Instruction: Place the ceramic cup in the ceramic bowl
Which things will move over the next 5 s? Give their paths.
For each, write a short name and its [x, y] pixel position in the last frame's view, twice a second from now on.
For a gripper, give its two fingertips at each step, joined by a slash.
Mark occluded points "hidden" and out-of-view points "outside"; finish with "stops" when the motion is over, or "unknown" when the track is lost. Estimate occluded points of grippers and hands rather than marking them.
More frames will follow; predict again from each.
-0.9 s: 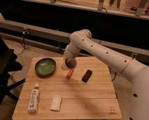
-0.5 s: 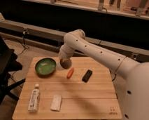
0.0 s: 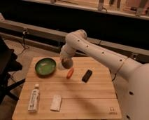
white ceramic cup: [66, 64] [62, 64] [61, 64] [61, 64] [60, 65] [59, 65] [58, 65] [58, 65] [58, 65] [57, 65] [56, 65]
robot's right gripper: [63, 62]/[62, 61] [59, 62]/[59, 61] [58, 62]/[58, 61] [58, 62]/[58, 61] [57, 62]/[56, 61] [56, 62]/[56, 61] [56, 62]/[55, 61] [55, 62]/[55, 61] [55, 62]/[54, 61] [54, 62]/[54, 61] [53, 62]/[53, 61]

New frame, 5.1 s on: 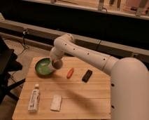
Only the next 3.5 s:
white ceramic cup: [55, 65] [55, 64] [54, 64] [53, 64] [52, 63] [52, 63] stops
robot's right gripper: [53, 62]/[52, 61] [52, 62]/[52, 61] [51, 61]/[51, 61] [51, 61]/[50, 60] [50, 61]/[49, 60] [49, 61]/[48, 60] [50, 63]/[46, 57] [52, 66]/[44, 54]

